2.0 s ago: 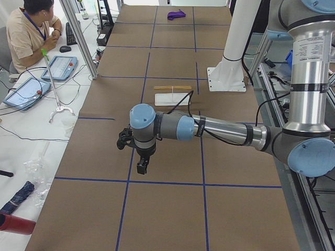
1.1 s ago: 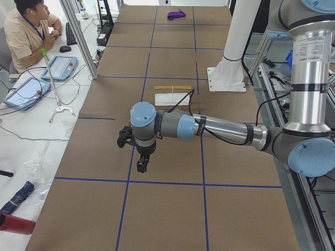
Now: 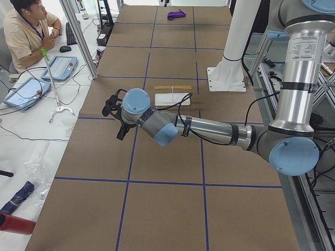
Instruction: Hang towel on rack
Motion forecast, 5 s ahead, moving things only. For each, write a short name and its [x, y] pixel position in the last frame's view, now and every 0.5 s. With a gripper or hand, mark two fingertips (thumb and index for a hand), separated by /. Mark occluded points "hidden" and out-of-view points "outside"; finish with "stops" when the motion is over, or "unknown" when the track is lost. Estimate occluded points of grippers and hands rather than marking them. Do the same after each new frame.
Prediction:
purple towel: [176, 15] [176, 15] [176, 15] [176, 15] [176, 15] [173, 15] [170, 16] hidden hidden hidden [160, 58]
hand on the left: [51, 35]/[55, 36] [51, 35]/[55, 36] [51, 35]/[55, 36] [50, 34]/[54, 34] [49, 33]/[53, 35] [46, 34]/[51, 35] stops
hand on the right: [51, 33]/[53, 37] [52, 33]/[53, 37] [51, 33]/[52, 36] [51, 32]/[51, 36] [49, 31]/[49, 35] [44, 33]/[45, 37] [39, 36]/[41, 40] [38, 38]/[41, 41] [39, 41]/[42, 43] [40, 43]/[43, 44] outside
robot's left gripper: [122, 135]/[131, 119] [125, 139]/[137, 125] [132, 144]/[144, 130] [132, 143]/[144, 129] [132, 142]/[144, 128] [131, 142]/[144, 128] [129, 143]/[140, 129] [117, 123]/[127, 111] [132, 90]/[134, 77] [148, 66]/[144, 57] [150, 58]/[144, 51]
robot's right gripper: [164, 7]/[161, 2] [173, 9]/[169, 4] [177, 14]/[174, 8] [183, 18]/[179, 13] [184, 17]/[182, 14] [182, 15]/[182, 15] [176, 14]/[176, 13] [167, 10]/[167, 10] [162, 10]/[162, 10] [157, 23]/[157, 23] [161, 36]/[161, 36]

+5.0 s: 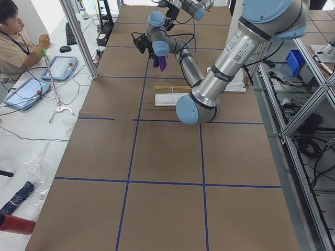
purple towel: [160, 58] [159, 58] [159, 58] [159, 58] [159, 60] [159, 63] [161, 75] [163, 86] [167, 93] stops
robot's left gripper: [150, 58]/[144, 51] [153, 57]/[147, 51] [157, 57]/[151, 51] [158, 57]/[153, 53] [156, 55]/[155, 55] [156, 56]/[156, 56] [158, 65]/[158, 65] [163, 84]/[163, 84] [165, 100]/[165, 100] [164, 108]/[164, 101] [155, 120]/[158, 108]
robot's right gripper: [161, 36]/[161, 36] [163, 37]/[162, 37] [162, 37]/[162, 37] [163, 36]/[162, 36] [163, 37]/[162, 37] [166, 40]/[163, 39] [166, 39]/[161, 35] [163, 33]/[159, 26] [163, 23]/[158, 17] [164, 20]/[160, 14] [167, 13]/[164, 7]

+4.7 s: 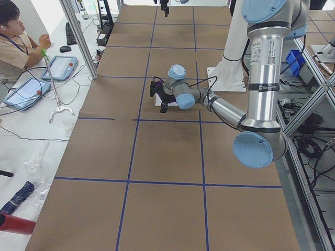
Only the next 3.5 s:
hand on the left: [44, 35]/[49, 36] [44, 35]/[49, 36] [44, 35]/[49, 37] [44, 35]/[49, 38] [45, 35]/[50, 39] [46, 36]/[51, 40] [45, 39]/[49, 43] [40, 45]/[42, 49]
hand on the right: outside outside outside [43, 35]/[47, 37] [44, 35]/[46, 38] [45, 35]/[46, 39] [44, 36]/[44, 41] [41, 38]/[41, 43]
robot's left gripper: [161, 111]/[162, 101] [149, 132]/[154, 119] [146, 164]/[150, 148] [159, 176]/[159, 158] stops
robot's right gripper: [165, 17]/[162, 11] [169, 10]/[168, 5] [173, 6]/[172, 1] stops

